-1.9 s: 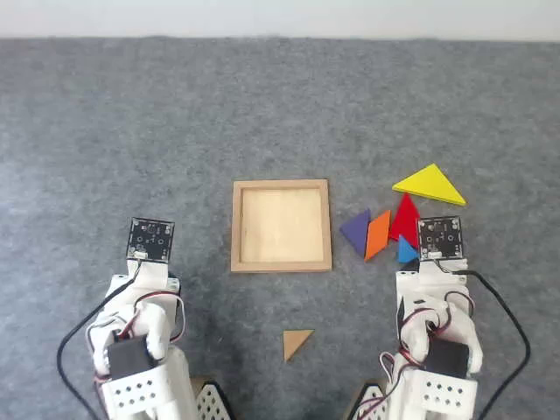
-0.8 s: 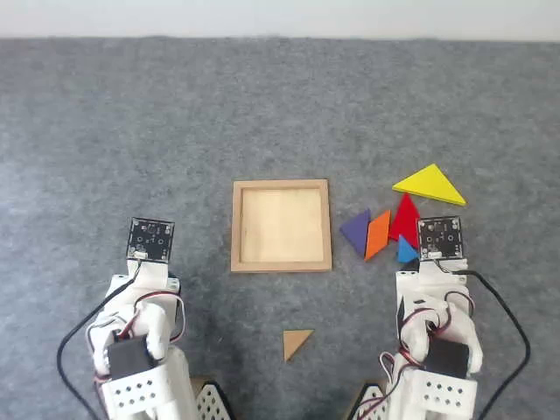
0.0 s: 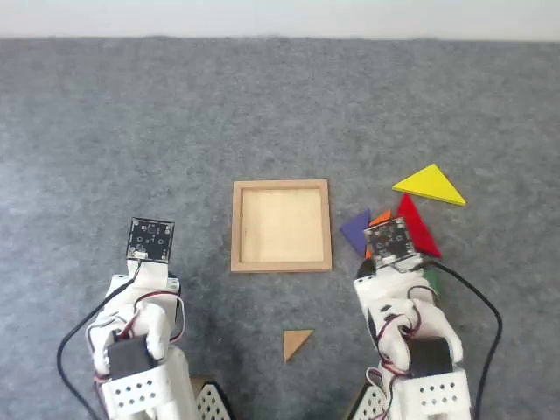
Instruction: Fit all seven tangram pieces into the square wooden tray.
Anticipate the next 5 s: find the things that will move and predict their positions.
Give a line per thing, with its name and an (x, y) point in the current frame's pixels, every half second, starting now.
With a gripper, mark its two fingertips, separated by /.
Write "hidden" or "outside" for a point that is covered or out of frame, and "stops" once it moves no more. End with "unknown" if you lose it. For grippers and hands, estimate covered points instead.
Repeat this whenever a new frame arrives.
right gripper: (385, 272)/(392, 270) (403, 236)/(409, 238) (405, 195)/(412, 199) (405, 198)/(417, 195) (406, 213)/(422, 201) (408, 236)/(427, 213) (410, 242)/(429, 219) (410, 237)/(429, 219) (408, 247)/(427, 230) (412, 251)/(432, 236) (430, 226)/(453, 222)

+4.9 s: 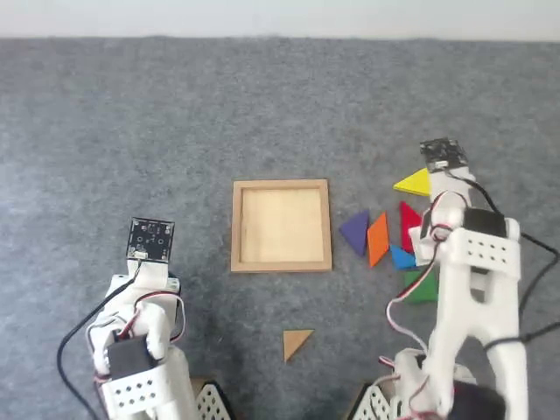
red large triangle: (420, 234) (423, 219) (431, 207) (431, 207) (430, 208) (423, 212) stops
right gripper: (431, 224)/(454, 220) (426, 233)/(451, 234) (435, 206)/(459, 206) (428, 189)/(453, 190) (419, 180)/(445, 181) (410, 195)/(437, 199) (415, 200)/(440, 208) (421, 205)/(443, 217) (424, 206)/(444, 224) (424, 201)/(443, 225) (424, 195)/(442, 226)

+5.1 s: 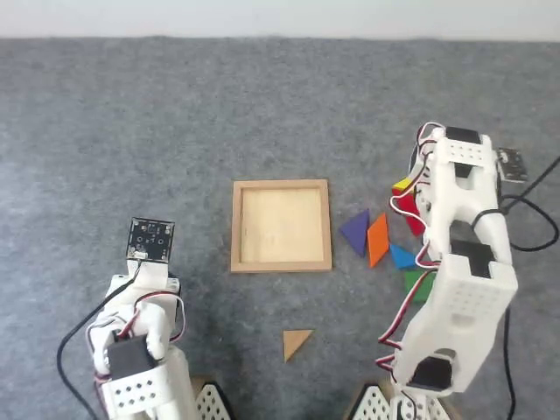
red large triangle: (423, 212) (423, 212) (418, 209) (405, 214) (398, 217) (393, 218) stops
purple medium triangle: (357, 231) (357, 231) (357, 231) (356, 233) (352, 246) (349, 253) stops
orange parallelogram: (378, 240) (378, 240) (378, 240) (376, 245) (373, 255) (371, 262) stops
right gripper: (424, 194)/(442, 226) (437, 197)/(453, 228) (427, 196)/(447, 225) (400, 202)/(432, 224) (396, 204)/(435, 220) (392, 206)/(434, 220) (388, 206)/(426, 225) (386, 207)/(421, 229) (385, 208)/(420, 229) (384, 207)/(419, 227) (382, 206)/(419, 224)

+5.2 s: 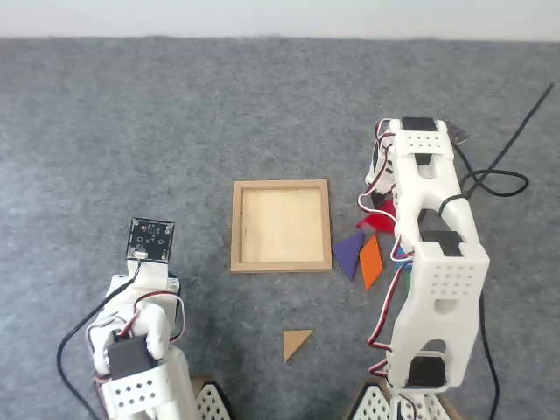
red large triangle: (390, 215) (391, 215) (392, 215) (391, 216) (387, 237) (380, 233) (372, 211) (363, 199) stops
purple medium triangle: (349, 253) (349, 253) (349, 253) (349, 253) (346, 266) (345, 271) stops
orange parallelogram: (371, 262) (371, 262) (371, 262) (371, 262) (366, 281) (364, 289) stops
blue small triangle: (404, 261) (404, 261) (404, 261) (404, 261) (399, 273) (396, 277) stops
right gripper: (381, 206)/(418, 223) (383, 205)/(421, 224) (386, 205)/(424, 224) (387, 205)/(423, 223) (385, 222)/(422, 231) (383, 216)/(416, 223) (381, 194)/(409, 204) (381, 176)/(405, 187) (407, 153)/(433, 162) (367, 182)/(391, 197) (358, 186)/(383, 203)

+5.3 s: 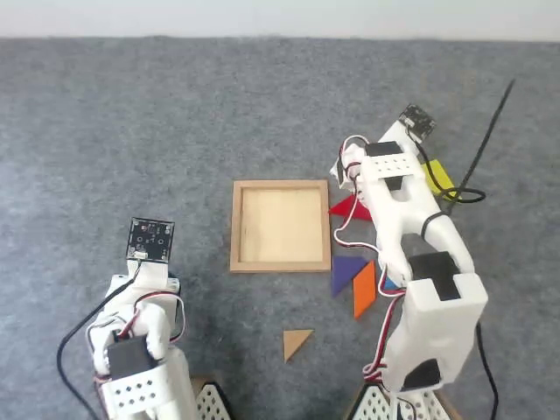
red large triangle: (365, 202) (363, 202) (362, 203) (361, 204) (362, 207) (363, 211) (364, 213) (369, 214) (373, 214) (375, 208) (375, 200)
right gripper: (353, 188)/(378, 207) (352, 189)/(377, 208) (351, 191)/(376, 209) (350, 193)/(376, 211) (350, 197)/(377, 213) (349, 201)/(378, 215) (350, 205)/(382, 211) (353, 205)/(388, 206) (353, 207)/(392, 206) (351, 208)/(392, 202) (352, 196)/(392, 187)

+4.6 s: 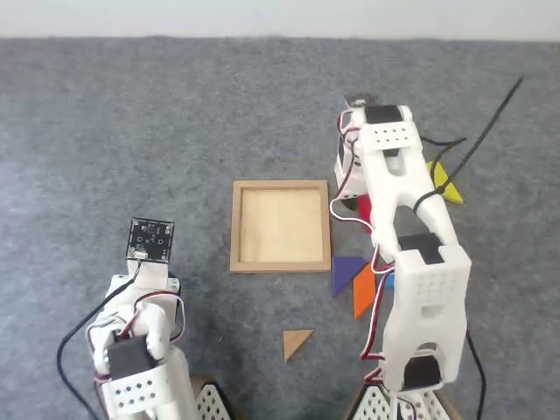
red large triangle: (376, 205) (374, 199) (379, 198) (378, 199) (378, 199) (377, 200) (377, 200) (377, 201) (378, 202) (369, 204) (333, 192)
right gripper: (352, 207)/(392, 199) (352, 193)/(392, 184) (356, 193)/(396, 183) (356, 199)/(393, 186) (355, 204)/(391, 189) (354, 209)/(388, 192) (357, 210)/(387, 194) (358, 210)/(387, 195) (359, 212)/(387, 197) (349, 216)/(376, 201) (311, 207)/(339, 191)

